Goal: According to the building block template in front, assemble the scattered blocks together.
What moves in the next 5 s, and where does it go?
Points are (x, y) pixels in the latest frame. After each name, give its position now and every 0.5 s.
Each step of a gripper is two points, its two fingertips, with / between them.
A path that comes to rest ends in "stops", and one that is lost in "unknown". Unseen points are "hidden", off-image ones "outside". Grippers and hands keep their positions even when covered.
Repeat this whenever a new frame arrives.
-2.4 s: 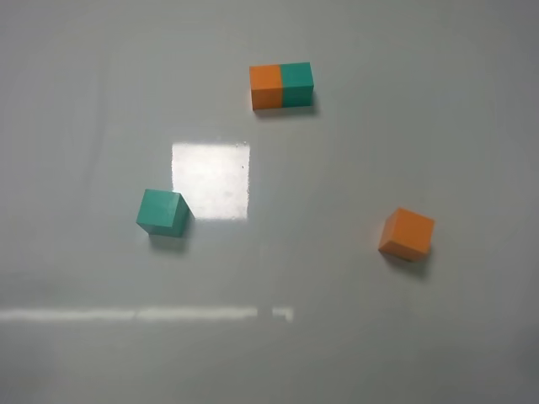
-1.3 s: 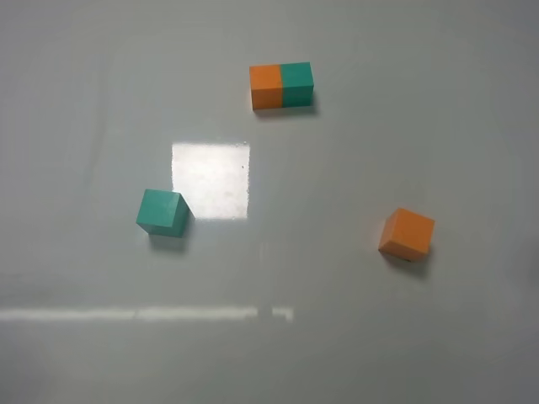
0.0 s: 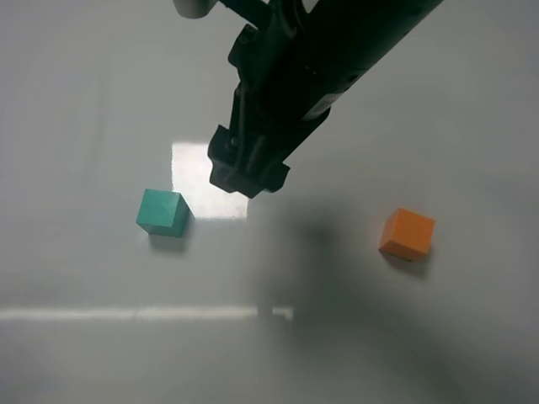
teal cube: (164, 213) (164, 213) (164, 213) (164, 213) (164, 213) (167, 211) (177, 179) (225, 119) (378, 87) (476, 162) (495, 211)
black robot gripper: (251, 175)/(282, 123) (160, 204)/(187, 150) (146, 228)/(172, 174) (152, 237)/(177, 183) (156, 237)/(179, 183) (161, 230)/(177, 190) (170, 194)/(184, 164) (218, 133)/(234, 103) (366, 104)/(387, 72) (449, 185)/(466, 144) (462, 234)/(476, 191)

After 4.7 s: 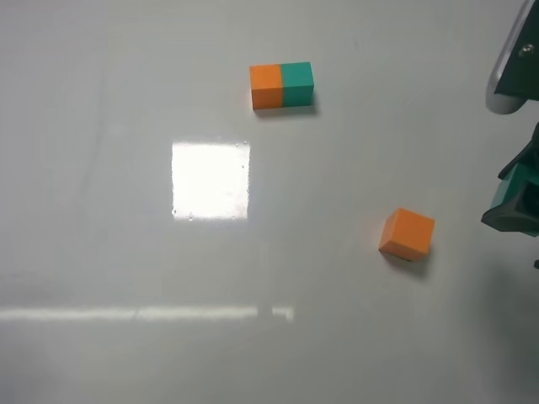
teal cube: (520, 195) (476, 223) (464, 240) (441, 243) (430, 243) (428, 244) (428, 244) (428, 244) (432, 232) (428, 220) (356, 204)
orange cube: (407, 234) (407, 234) (407, 234) (399, 231) (392, 229) (392, 229) (392, 229) (392, 229) (394, 218) (389, 208) (318, 201)
black robot gripper: (485, 221)/(501, 176) (443, 245)/(457, 203) (431, 261)/(443, 221) (412, 261)/(428, 221) (400, 263)/(418, 223) (395, 269)/(416, 213) (390, 269)/(412, 209) (386, 259)/(405, 217) (390, 249)/(408, 208) (387, 241)/(403, 198) (321, 230)/(327, 188)

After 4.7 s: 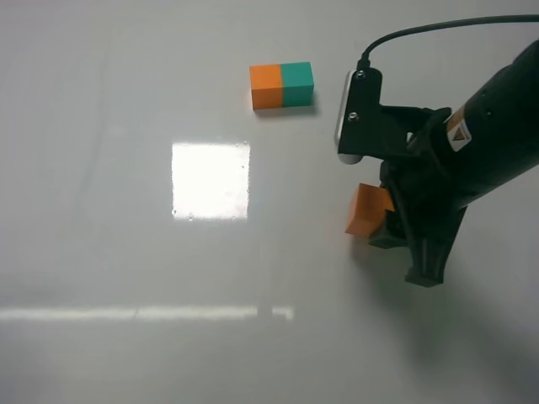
teal cube: (410, 218) (317, 195) (314, 200) stops
orange cube: (371, 211) (280, 194) (278, 200) stops
black robot gripper: (371, 242)/(382, 199) (285, 221)/(287, 179) (283, 225)/(284, 184) (283, 236)/(284, 173) outside outside outside outside outside outside outside

